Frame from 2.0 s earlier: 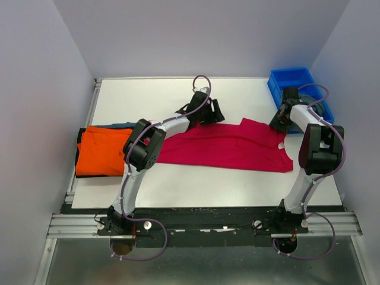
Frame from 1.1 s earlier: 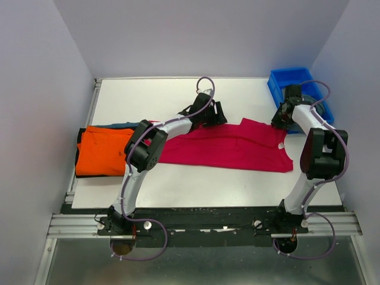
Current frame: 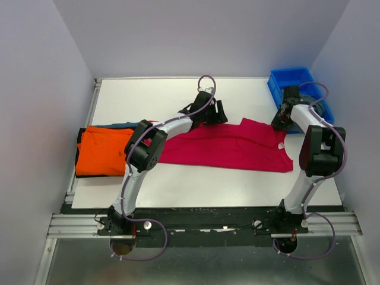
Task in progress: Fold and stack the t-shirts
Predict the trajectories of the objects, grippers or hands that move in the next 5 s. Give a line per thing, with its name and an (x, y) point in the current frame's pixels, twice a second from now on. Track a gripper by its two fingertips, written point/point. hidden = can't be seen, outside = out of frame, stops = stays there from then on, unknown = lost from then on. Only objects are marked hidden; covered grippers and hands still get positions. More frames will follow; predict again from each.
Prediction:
robot's left gripper: (215, 122)/(227, 120) (215, 122)/(226, 121) (216, 120)/(227, 119) (230, 113)/(240, 112) (235, 120)/(245, 118) (241, 121)/(249, 118) (241, 121)/(248, 119) (239, 120)/(247, 118) (247, 127)/(257, 130) (255, 126)/(264, 131) (254, 133)/(258, 135)
robot's right gripper: (275, 130)/(275, 130) (272, 143)/(272, 143) (267, 153)/(267, 153) (271, 126)/(279, 130) (266, 126)/(275, 130) (268, 128)/(268, 128) (265, 143)/(265, 143) (263, 151)/(270, 156) (273, 144)/(278, 148) (285, 147)/(290, 152) (285, 145)/(290, 151)

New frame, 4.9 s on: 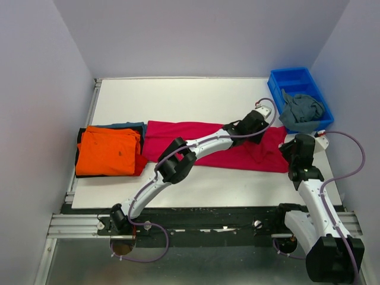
robot's left gripper: (252, 132)/(260, 136) (250, 140)/(250, 140) (256, 128)/(264, 132) (254, 135)/(260, 138) (256, 134)/(262, 138) (255, 135)/(258, 137) (252, 136)/(252, 136) (239, 141)/(239, 141) (233, 150)/(233, 150) stops
robot's right gripper: (285, 145)/(290, 151) (283, 147)/(288, 153) (279, 145)/(285, 151) (280, 144)/(285, 150) (280, 144)/(285, 150) (279, 144)/(285, 150) (277, 146)/(282, 151) (267, 146)/(272, 150) (260, 153)/(264, 157) (256, 153)/(260, 156) (257, 158)/(257, 158)

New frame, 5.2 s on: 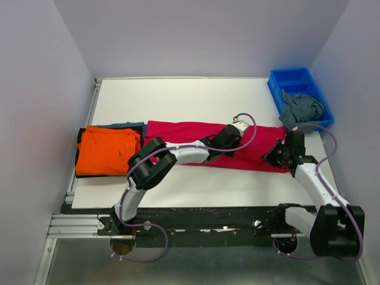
robot's left gripper: (234, 148)/(234, 148) (233, 149)/(233, 149) (226, 143)/(234, 148) (233, 141)/(239, 144) (241, 140)/(246, 142) (233, 154)/(237, 156) (239, 138)/(243, 141) (239, 135)/(244, 137) (228, 133)/(232, 134) (225, 141)/(229, 142) (221, 134)/(225, 135)
robot's right gripper: (262, 157)/(262, 157) (262, 165)/(267, 170) (260, 159)/(264, 163) (258, 165)/(258, 165) (255, 168)/(259, 171) (257, 164)/(261, 167) (260, 167)/(260, 167) (262, 176)/(267, 182) (269, 165)/(269, 165) (266, 170)/(266, 170) (270, 159)/(270, 159)

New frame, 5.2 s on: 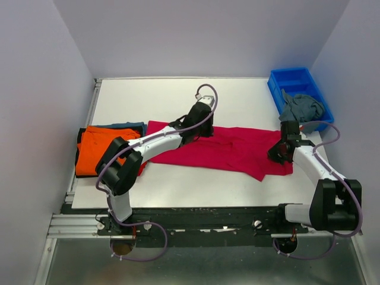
crimson t-shirt: (218, 148) (218, 148) (217, 145) (216, 157) (207, 168) (207, 168) (207, 168) (205, 162) (214, 139) stops
robot's left gripper: (213, 130)/(213, 130) (170, 127)/(170, 127) (170, 137)/(170, 137) (198, 179)/(198, 179) (186, 167)/(188, 166) (174, 138)/(185, 135) (183, 135)/(191, 133) (190, 124)/(190, 124) (186, 106)/(192, 102) (178, 131)/(188, 125) (185, 177)/(193, 174)
robot's right gripper: (270, 158)/(270, 158) (268, 154)/(268, 154) (259, 144)/(259, 144) (232, 130)/(232, 130) (212, 116)/(216, 117) (229, 140)/(235, 143) (228, 141)/(234, 145) (228, 132)/(228, 132) (227, 102)/(233, 106) (237, 140)/(244, 144) (239, 181)/(245, 183)

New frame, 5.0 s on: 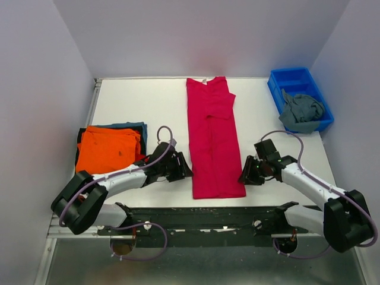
crimson t-shirt: (214, 139) (214, 139) (213, 140) (212, 142) (211, 132) (210, 122) (210, 117) stops
robot's left gripper: (185, 177)/(193, 174) (194, 191)/(199, 190) (192, 196)/(195, 195) (190, 200)/(190, 200) (191, 174)/(191, 174) (184, 127)/(184, 127) (187, 114)/(187, 114) (186, 112)/(188, 112) (179, 133)/(189, 127) (183, 142)/(191, 139) (185, 147)/(188, 146)
robot's right gripper: (239, 180)/(245, 182) (245, 192)/(245, 192) (243, 195)/(243, 195) (243, 196)/(243, 196) (239, 170)/(239, 170) (236, 129)/(236, 129) (235, 115)/(235, 115) (231, 111)/(233, 111) (236, 134)/(242, 137) (232, 144)/(238, 147) (232, 145)/(232, 145)

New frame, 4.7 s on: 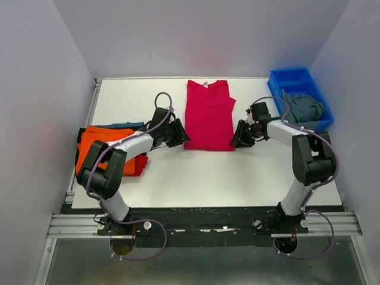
crimson t-shirt: (210, 116) (210, 118) (210, 119) (210, 120) (210, 124) (213, 135) (213, 127) (213, 120) (213, 117) (212, 121) (210, 142)
robot's left gripper: (183, 143)/(190, 140) (186, 149)/(186, 149) (185, 152)/(186, 152) (183, 154)/(188, 152) (188, 152)/(188, 152) (188, 163)/(188, 163) (186, 121)/(186, 121) (190, 100)/(190, 100) (181, 112)/(191, 106) (186, 109)/(193, 104) (188, 132)/(188, 131)
robot's right gripper: (230, 144)/(235, 146) (232, 148)/(232, 148) (232, 150)/(236, 152) (232, 152)/(236, 153) (232, 153)/(232, 153) (241, 166)/(241, 166) (239, 125)/(239, 125) (234, 100)/(234, 100) (229, 105)/(238, 110) (225, 105)/(232, 108) (230, 137)/(230, 137)

